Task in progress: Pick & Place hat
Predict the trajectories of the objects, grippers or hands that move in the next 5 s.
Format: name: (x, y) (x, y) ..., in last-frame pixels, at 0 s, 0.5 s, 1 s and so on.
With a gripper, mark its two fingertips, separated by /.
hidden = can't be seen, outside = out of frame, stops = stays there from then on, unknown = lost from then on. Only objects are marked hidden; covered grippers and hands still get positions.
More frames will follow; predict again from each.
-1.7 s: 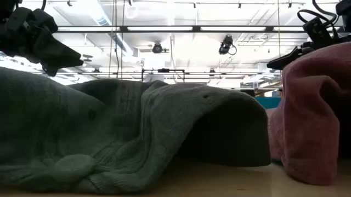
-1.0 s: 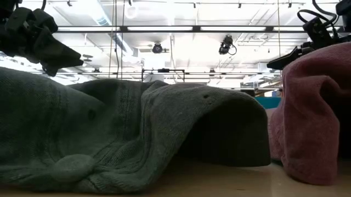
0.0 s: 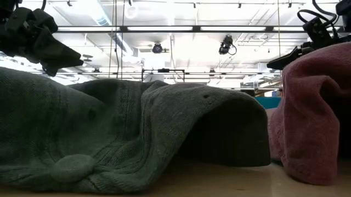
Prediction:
rust-red cap: hidden hidden hidden hidden hidden hidden hidden hidden hidden (96, 81) (93, 50)
robot's left gripper: (84, 62)/(81, 56) (85, 58)/(82, 52) (87, 53)/(84, 47) (86, 59)/(84, 51) (83, 28)/(84, 23) (89, 65)/(92, 64) (86, 88)/(88, 92) (79, 102)/(82, 105) (87, 98)/(87, 98) (99, 64)/(99, 64) (101, 8)/(101, 8)

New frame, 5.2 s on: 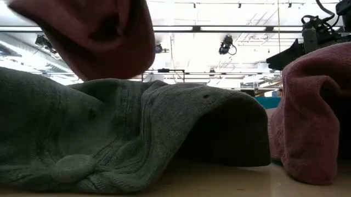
rust-red cap: (90, 30) (36, 36) hidden hidden hidden hidden hidden hidden hidden hidden hidden

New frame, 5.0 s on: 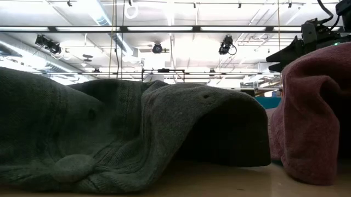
dusty pink cap: (317, 114) (317, 114) (317, 114) (317, 114) (317, 114) (317, 114) (288, 99) (239, 74) (190, 49) (174, 47) (167, 50)
robot's left gripper: outside outside outside (88, 16)/(88, 15) (124, 24)/(128, 26) (126, 25)/(130, 28) (128, 23)/(134, 23) (128, 11)/(135, 8) outside outside (123, 48)/(133, 42)
robot's right gripper: (267, 60)/(269, 68) (267, 58)/(268, 67) (270, 32)/(267, 42) outside (259, 21)/(251, 31) (329, 60)/(300, 81) (339, 81)/(304, 100) (305, 87)/(303, 88) (198, 23)/(198, 24) (178, 30)/(179, 30) (180, 34)/(180, 34)

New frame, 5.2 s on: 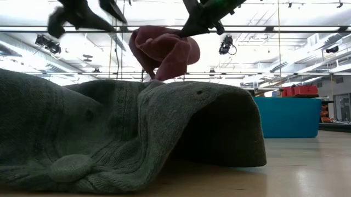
dusty pink cap: (164, 51) (162, 49) (158, 48) (150, 42) (139, 30) (97, 31) (10, 50) (14, 45) (15, 47) (12, 55) (7, 52)
robot's left gripper: (116, 31)/(126, 23) (111, 33)/(121, 27) (129, 35)/(139, 30) (144, 37)/(152, 34) (155, 24)/(155, 24) outside outside outside outside outside outside
robot's right gripper: (180, 35)/(180, 35) (179, 33)/(179, 33) (173, 30)/(174, 30) (172, 29)/(172, 29) (182, 43)/(182, 44) (200, 55)/(200, 57) (201, 56)/(202, 58) (201, 56)/(201, 58) (197, 53)/(198, 55) (189, 46)/(191, 49) (147, 72)/(147, 72)

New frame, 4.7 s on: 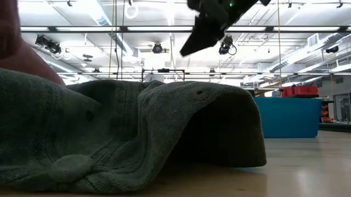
dusty pink cap: (13, 54) (3, 50) (1, 59) (3, 48) (4, 42) hidden hidden hidden hidden hidden hidden
robot's left gripper: outside outside outside outside outside outside outside outside outside outside (115, 39)/(125, 39)
robot's right gripper: (181, 55)/(182, 56) (116, 52)/(117, 52) (69, 23)/(69, 24) (57, 23)/(57, 23) (33, 9)/(33, 9) (42, 32)/(43, 32) (68, 43)/(68, 44) outside outside outside (266, 11)/(266, 11)

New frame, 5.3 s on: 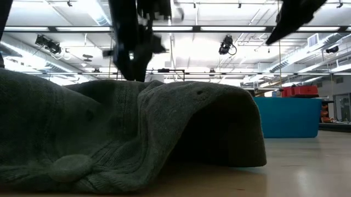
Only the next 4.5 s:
dark gray cap: hidden hidden hidden hidden hidden hidden (213, 59) (260, 77) (253, 90) (251, 104)
teal plastic bin: (272, 118) (272, 118) (272, 118) (272, 118) (272, 118) (273, 118) (278, 118) (277, 118) (269, 118) (259, 118)
robot's left gripper: (134, 87)/(142, 89) (139, 107)/(144, 108) (142, 106)/(149, 106) (151, 106)/(157, 106) (146, 114)/(152, 116) (156, 93)/(156, 93) (204, 51)/(204, 51) (244, 79)/(245, 79) (234, 93)/(234, 93) (225, 99)/(227, 100)
robot's right gripper: (267, 45)/(267, 45) (265, 61)/(265, 61) (263, 61)/(263, 61) (262, 61)/(262, 61) (261, 60)/(261, 60) (262, 63)/(262, 63) (284, 45)/(284, 45) (287, 44)/(287, 44) (289, 50)/(289, 50) (276, 65)/(276, 65)

